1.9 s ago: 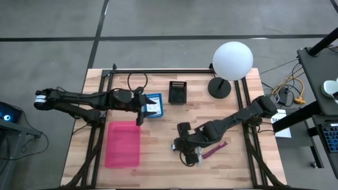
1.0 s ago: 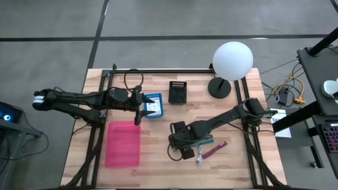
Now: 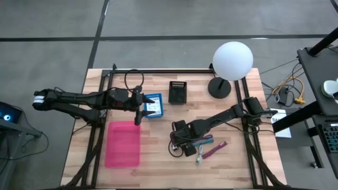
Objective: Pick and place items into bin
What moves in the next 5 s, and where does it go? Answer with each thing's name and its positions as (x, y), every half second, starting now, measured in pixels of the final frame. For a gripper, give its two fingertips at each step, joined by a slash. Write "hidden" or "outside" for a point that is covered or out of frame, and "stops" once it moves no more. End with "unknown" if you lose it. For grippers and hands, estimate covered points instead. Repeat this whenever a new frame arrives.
right gripper: (184, 146)/(181, 137) (184, 145)/(182, 138) (184, 145)/(182, 138) (183, 135)/(182, 128) (177, 111)/(177, 105) (177, 100)/(176, 94) (178, 97)/(176, 91) (178, 97)/(175, 90) (177, 98)/(175, 90) (177, 98)/(175, 89) (172, 106)/(173, 96)

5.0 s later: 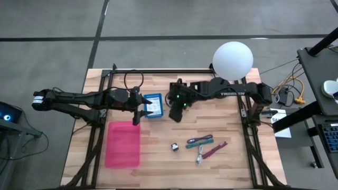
right gripper: (172, 106)/(173, 96) (172, 124)/(176, 114) (172, 137)/(178, 128) (172, 144)/(178, 135) (172, 150)/(178, 142) (172, 150)/(178, 142) (173, 149)/(177, 144) (172, 143)/(176, 137) (170, 136)/(174, 130) (169, 115)/(173, 109) (174, 98)/(178, 93)

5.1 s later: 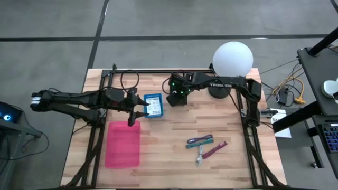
right gripper: (176, 96)/(180, 91) (180, 99)/(182, 93) (180, 101)/(182, 93) (181, 102)/(182, 93) (184, 109)/(184, 100) (189, 119)/(188, 110) (201, 137)/(199, 128) (214, 155)/(209, 147) (215, 155)/(210, 147) stops

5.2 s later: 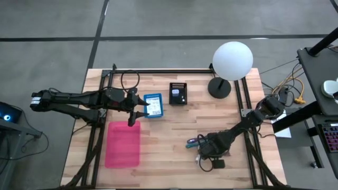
maroon bundled cable: hidden (187, 148) (172, 135) (160, 116) (159, 112) (159, 112) (155, 114) (146, 117) (137, 121) (127, 125) (124, 129)
left gripper: (150, 114)/(150, 105) (150, 114)/(150, 104) (151, 115)/(153, 104) (152, 117)/(155, 107) (158, 116)/(160, 106) (158, 113)/(160, 108) (156, 112)/(157, 110) (150, 115)/(150, 112) (141, 119)/(141, 117) (130, 124)/(130, 122) (126, 129)/(126, 126)
right gripper: (213, 152)/(212, 149) (194, 150)/(194, 147) (171, 137)/(172, 134) (159, 117)/(159, 115) (157, 113)/(157, 110) (157, 113)/(157, 111) (157, 115)/(158, 112) (159, 119)/(160, 114) (165, 122)/(166, 116) (173, 124)/(174, 118) (180, 128)/(179, 121)

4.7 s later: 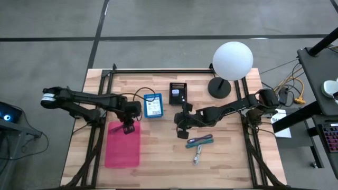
maroon bundled cable: (124, 126) (125, 131) (126, 136) stops
white bundled cable: (198, 155) (198, 155) (198, 155) (198, 155) (198, 156) (198, 155) (190, 148) (170, 133) (155, 117) (153, 108) (153, 107)
left gripper: (126, 127)/(126, 124) (126, 130)/(126, 127) (127, 134)/(126, 129) (136, 123)/(135, 118) (141, 121)/(140, 115) (142, 121)/(141, 115) (145, 120)/(144, 114) (151, 116)/(151, 110) (153, 113)/(154, 107) (152, 113)/(153, 106) (155, 111)/(155, 106)
right gripper: (176, 125)/(177, 118) (182, 130)/(181, 123) (187, 134)/(185, 127) (199, 149)/(193, 145) (201, 154)/(195, 150) (199, 153)/(197, 151) (192, 148)/(190, 146) (172, 135)/(171, 133) (156, 123)/(157, 120) (154, 115)/(155, 112) (154, 113)/(155, 110)

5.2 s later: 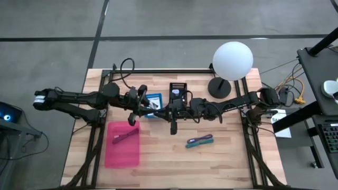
white bundled cable: (153, 107) (151, 111) (140, 117) (127, 124) (123, 128) (127, 130) stops
teal bundled cable: (200, 144) (200, 144) (200, 144) (200, 144) (200, 144) (200, 144) (200, 144) (200, 144) (200, 144) (198, 144) (179, 141)
left gripper: (156, 110)/(156, 107) (154, 112)/(154, 109) (143, 118)/(143, 116) (129, 125)/(129, 122) (124, 129)/(124, 127) (128, 130)/(127, 127) (133, 126)/(132, 122) (138, 122)/(137, 117) (142, 120)/(140, 113) (142, 120)/(140, 113) (144, 118)/(143, 111)
right gripper: (154, 113)/(155, 110) (157, 119)/(158, 114) (162, 123)/(163, 116) (164, 124)/(165, 117) (164, 124)/(165, 117) (170, 127)/(170, 120) (182, 134)/(181, 127) (195, 142)/(192, 135) (202, 147)/(199, 141) (201, 145)/(200, 142) (183, 142)/(182, 139)

